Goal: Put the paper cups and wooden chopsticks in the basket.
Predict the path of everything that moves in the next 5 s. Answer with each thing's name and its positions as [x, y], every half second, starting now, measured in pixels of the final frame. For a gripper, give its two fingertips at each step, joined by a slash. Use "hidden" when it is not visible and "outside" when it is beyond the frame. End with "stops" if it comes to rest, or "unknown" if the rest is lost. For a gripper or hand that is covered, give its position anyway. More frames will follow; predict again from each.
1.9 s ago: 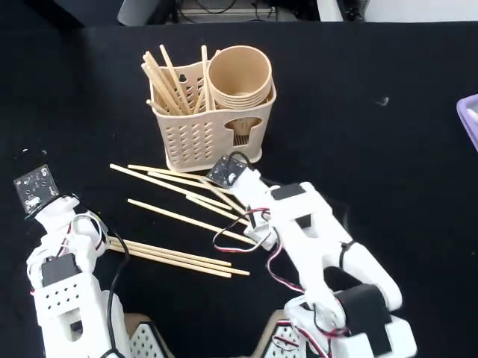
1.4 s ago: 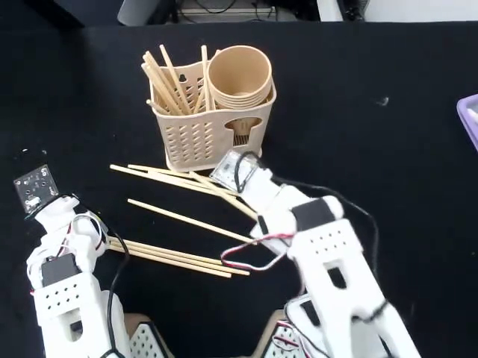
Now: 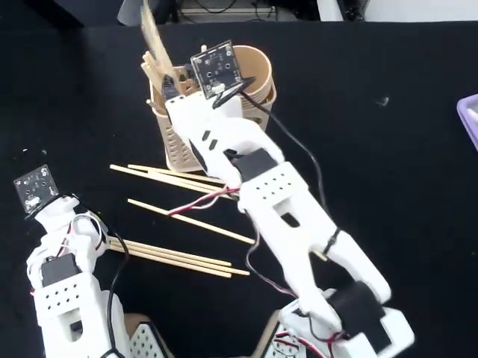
wooden chopstick: [164, 69] [168, 80] [172, 91] [176, 103] stops
wooden chopstick: [166, 61] [172, 74] [177, 87] [183, 99] stops
wooden chopstick: [167, 251] [167, 251] [167, 251] [167, 251] [166, 257] [166, 257] [175, 245] [183, 232] [186, 216] [185, 228] [185, 228]
wooden chopstick: [181, 258] [181, 258] [181, 258] [181, 258] [198, 213] [198, 213] [198, 213] [198, 213] [198, 213] [198, 213] [193, 204]
wooden chopstick: [166, 260] [166, 260] [166, 260] [166, 260] [182, 211] [182, 210] [182, 210] [182, 210] [182, 210] [182, 210] [179, 198]
right gripper: [166, 75]/[187, 66] [184, 141]/[202, 128] [203, 207]/[217, 189] [222, 273]/[232, 250] [238, 240]/[243, 233] [202, 267]/[209, 248] [207, 255]/[214, 239] [212, 244]/[219, 229] [217, 231]/[222, 222] [215, 231]/[221, 222] [214, 218]/[218, 212]

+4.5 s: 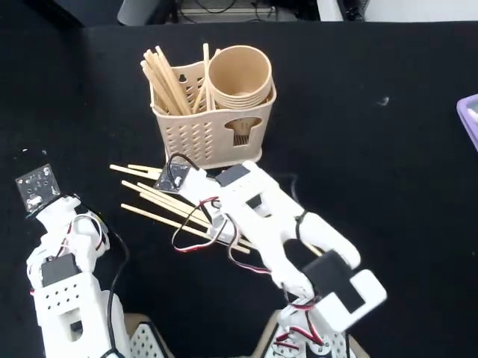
wooden chopstick: [198, 213] [193, 204] [197, 213] [197, 214] [196, 211] [189, 196] [165, 125] [176, 73] [192, 81] [202, 98] [202, 98]
wooden chopstick: [182, 210] [179, 198] [182, 205] [183, 207] [182, 202] [175, 186] [148, 109] [172, 57] [177, 77] [176, 104] [176, 104]
left gripper: [87, 231]/[94, 228] [87, 231]/[94, 228] [87, 231]/[94, 228] [87, 231]/[94, 228] [87, 231]/[94, 228] [87, 231]/[94, 228] [87, 231]/[94, 228] [87, 232]/[95, 229] [87, 232]/[95, 229] [88, 229]/[102, 226] [90, 221]/[120, 220]
right gripper: [215, 231]/[221, 222] [214, 218]/[218, 212] [214, 229]/[222, 217] [210, 227]/[219, 216] [205, 220]/[211, 212] [205, 207]/[210, 201] [173, 132]/[181, 127] [171, 68]/[183, 64] [175, 69]/[195, 61] [206, 114]/[230, 105] [277, 190]/[294, 186]

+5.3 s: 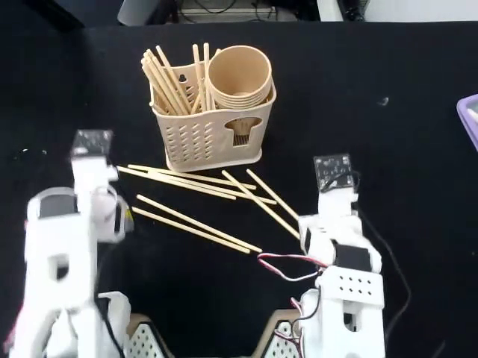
wooden chopstick: [199, 223] [200, 223] [200, 223] [200, 223] [199, 223] [194, 225] [194, 225] [191, 232] [164, 237] [123, 182] [100, 106]
wooden chopstick: [185, 228] [188, 229] [190, 229] [190, 229] [190, 229] [190, 229] [190, 229] [187, 234] [161, 238] [120, 182] [98, 105]
left gripper: [91, 216]/[131, 216] [115, 212]/[132, 227] [134, 205]/[145, 224] [134, 204]/[145, 223] [127, 205]/[137, 225] [104, 209]/[114, 228] [116, 205]/[124, 226] [126, 205]/[132, 218] [106, 201]/[112, 209] [63, 138]/[69, 139] [37, 57]/[45, 51]

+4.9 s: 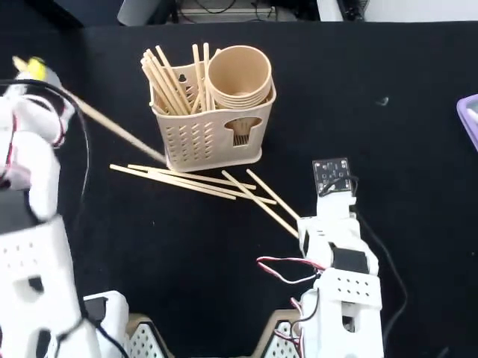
wooden chopstick: [192, 177] [192, 177] [192, 177] [192, 177] [192, 177] [192, 177] [192, 177] [192, 177] [187, 179] [183, 181] [183, 181]
wooden chopstick: [212, 187] [212, 187] [212, 187] [212, 187] [212, 187] [212, 187] [212, 187] [211, 188] [204, 190] [197, 192] [197, 192]
wooden chopstick: [274, 215] [274, 215] [274, 215] [274, 215] [274, 215] [274, 215] [274, 215] [273, 216] [265, 203] [246, 177] [170, 86]
wooden chopstick: [297, 217] [297, 217] [297, 217] [297, 217] [297, 217] [297, 217] [297, 217] [290, 221] [280, 210] [258, 186] [178, 97]
wooden chopstick: [93, 113] [120, 84] [146, 54] [165, 69] [178, 99] stops
wooden chopstick: [91, 113] [118, 84] [144, 56] [163, 70] [174, 101] stops
left gripper: [28, 66]/[35, 59] [62, 34]/[71, 30] [95, 2]/[107, 2] [139, 9]/[150, 8] [144, 27]/[185, 24] [43, 127]/[81, 133] [86, 204]/[96, 201] [92, 212]/[99, 208] stops
right gripper: [318, 239]/[330, 237] [318, 239]/[330, 237] [318, 239]/[330, 237] [318, 239]/[330, 237] [318, 239]/[330, 237] [320, 236]/[332, 234] [282, 236]/[302, 222] [279, 230]/[296, 219] [275, 217]/[285, 209] [258, 192]/[264, 187] [181, 112]/[192, 106]

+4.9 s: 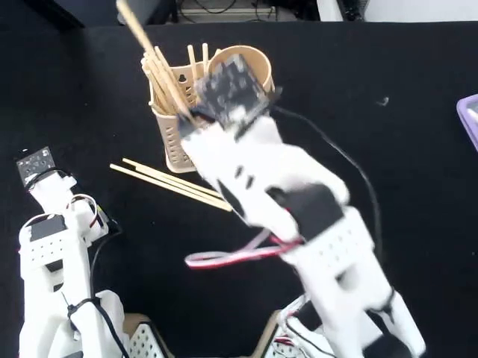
wooden chopstick: [183, 181] [183, 181] [183, 181] [183, 181] [183, 181] [186, 187] [198, 209] [207, 196] [209, 193] [208, 192] [204, 204]
wooden chopstick: [197, 192] [197, 192] [197, 192] [197, 192] [197, 192] [195, 196] [185, 211] [181, 207] [187, 196] [189, 193] [190, 200]
wooden chopstick: [171, 187] [171, 187] [171, 187] [171, 187] [171, 187] [171, 192] [169, 211] stops
wooden chopstick: [170, 86] [173, 91] [176, 96] [179, 101] stops
wooden chopstick: [178, 96] [180, 99] [183, 101] [185, 103] stops
right gripper: [181, 114]/[191, 109] [179, 97]/[194, 88] [178, 81]/[198, 66] [183, 94]/[206, 76] [209, 203]/[225, 185] [203, 212]/[214, 195] [209, 227]/[216, 217] [210, 223]/[220, 207] [210, 223]/[224, 201] [207, 219]/[222, 198] [207, 214]/[213, 205]

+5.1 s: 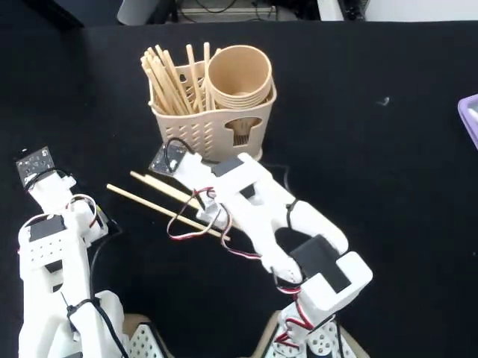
wooden chopstick: [203, 207] [188, 181] [167, 71] [179, 56] [182, 80] [188, 100] stops
wooden chopstick: [190, 201] [172, 175] [159, 54] [174, 47] [174, 78] [178, 107] stops
wooden chopstick: [169, 213] [169, 213] [169, 213] [169, 213] [169, 213] [169, 213] [169, 213] [160, 209] [151, 187] [138, 90] [174, 43]
right gripper: [207, 213]/[211, 207] [202, 194]/[206, 189] [162, 79]/[176, 73] [168, 46]/[183, 42] [172, 72]/[185, 66] [185, 127]/[198, 118] [199, 235]/[211, 220] [194, 228]/[199, 223] [196, 214]/[200, 209] [188, 147]/[194, 142] [180, 81]/[189, 77]

